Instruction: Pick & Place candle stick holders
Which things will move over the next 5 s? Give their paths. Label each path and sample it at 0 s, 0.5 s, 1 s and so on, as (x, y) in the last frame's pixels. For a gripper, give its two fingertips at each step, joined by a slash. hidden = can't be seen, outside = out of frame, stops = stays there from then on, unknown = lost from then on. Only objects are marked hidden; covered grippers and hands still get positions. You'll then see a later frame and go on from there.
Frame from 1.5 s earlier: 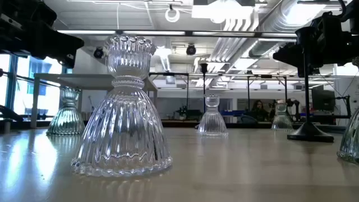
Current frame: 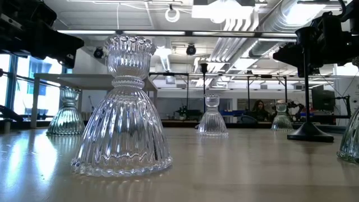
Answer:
robot's left gripper: (82, 49)/(81, 48) (82, 49)/(81, 48) (83, 48)/(82, 47) (94, 45)/(94, 44) (98, 61)/(97, 61) (82, 60)/(78, 54) (79, 70)/(71, 63) (79, 83)/(70, 78) (80, 89)/(71, 86) (78, 96)/(68, 94) (76, 96)/(70, 95)
robot's right gripper: (274, 57)/(274, 57) (274, 57)/(274, 57) (274, 57)/(274, 57) (275, 52)/(275, 52) stops

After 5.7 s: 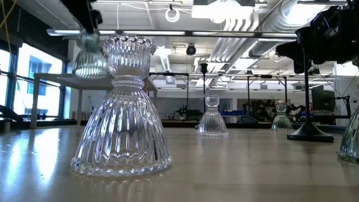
green ribbed glass candlestick holder: (90, 54) (104, 17) (105, 44) (99, 65) (93, 67) (93, 70) stops
robot's left gripper: (99, 40)/(94, 32) (105, 10)/(105, 4) (105, 37)/(110, 36) (99, 55)/(105, 56) (91, 58)/(98, 58) (92, 64)/(99, 65) (89, 65)/(98, 66) (94, 57)/(104, 57) (128, 19)/(129, 19) (156, 22)/(156, 22) (160, 26)/(160, 26)
robot's right gripper: (277, 50)/(277, 50) (277, 50)/(277, 50) (277, 50)/(277, 50) (277, 50)/(277, 50) (277, 50)/(277, 50) (277, 49)/(277, 49) (277, 49)/(277, 49) (277, 50)/(277, 50) (276, 38)/(276, 38) (275, 43)/(275, 43) (276, 70)/(276, 71)

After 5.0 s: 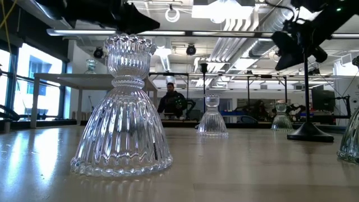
green ribbed glass candlestick holder: (282, 117) (282, 117) (282, 117) (282, 117) (277, 107) (264, 84) (235, 74) (201, 67) (175, 72) (162, 94) (153, 112)
robot's left gripper: (160, 26)/(160, 26) (160, 25)/(160, 25) (159, 25)/(159, 25) (159, 27)/(159, 27) (159, 29)/(159, 29) (158, 30)/(158, 30) (158, 32)/(158, 32) (153, 43)/(153, 43) (136, 40)/(136, 40) stops
robot's right gripper: (276, 70)/(276, 71) (276, 86)/(282, 88) (273, 96)/(288, 97) (271, 107)/(286, 107) (274, 110)/(282, 109) (262, 82)/(270, 83) (230, 27)/(235, 32) (192, 41)/(196, 46) (160, 60)/(163, 64) (147, 93)/(150, 94) (146, 97)/(148, 97)

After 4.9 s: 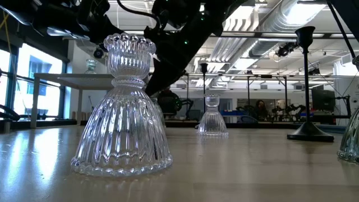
green ribbed glass candlestick holder: (152, 112) (155, 113) (155, 113) (155, 113) (155, 113) (155, 113) (155, 98) (150, 66) (143, 38) hidden hidden
robot's left gripper: (135, 40)/(135, 40) (134, 42)/(134, 41) (133, 50)/(133, 50) (135, 79)/(133, 77) (150, 96)/(151, 92) (161, 102)/(164, 101) (163, 89)/(164, 87) (153, 44)/(154, 38) (140, 32)/(145, 30) (121, 62)/(127, 62) (119, 67)/(125, 66)
robot's right gripper: (145, 96)/(147, 96) (145, 97)/(148, 96) (187, 51)/(188, 51) (224, 40)/(224, 40) stops

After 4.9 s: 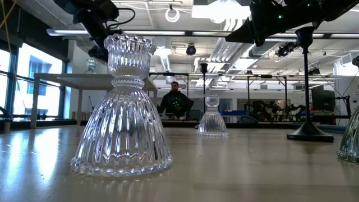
green ribbed glass candlestick holder: (356, 115) (356, 115) (356, 115) (356, 115) (356, 115) (356, 115) (356, 115) (356, 115) (348, 86) (341, 57) (237, 28)
robot's left gripper: (119, 66)/(125, 66) (117, 67)/(123, 67) (115, 66)/(124, 66) (121, 36)/(124, 35) (125, 27)/(125, 26) (125, 30)/(124, 29) (125, 32)/(124, 31) (124, 35)/(123, 34) (123, 37)/(122, 36) (122, 39)/(121, 39) (121, 41)/(121, 40)
robot's right gripper: (225, 39)/(225, 39) (225, 39)/(225, 39) (225, 39)/(225, 39) (225, 38)/(225, 38) (237, 5)/(237, 5) (345, 4)/(339, 11) outside outside outside/(355, 93) outside/(342, 51) outside

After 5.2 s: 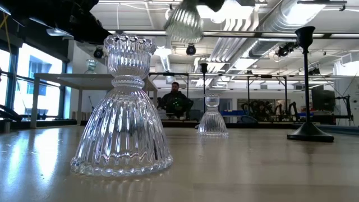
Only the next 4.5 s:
green ribbed glass candlestick holder: (186, 17) (151, 98) (149, 112) (148, 113) (148, 113) (148, 113) (148, 113) (152, 97) (158, 70) (148, 59)
robot's left gripper: (122, 42)/(121, 42) (122, 43)/(121, 43) (121, 43)/(121, 43) (121, 49)/(120, 48) (134, 73)/(134, 72) (147, 93)/(146, 89) (153, 102)/(152, 99) (156, 97)/(155, 95) (164, 53)/(164, 48) (156, 30)/(159, 27)
robot's right gripper: outside/(184, 4) (147, 80)/(148, 85) (145, 100)/(146, 102) (143, 71)/(146, 75) (182, 30)/(182, 31) (196, 23)/(196, 23) stops

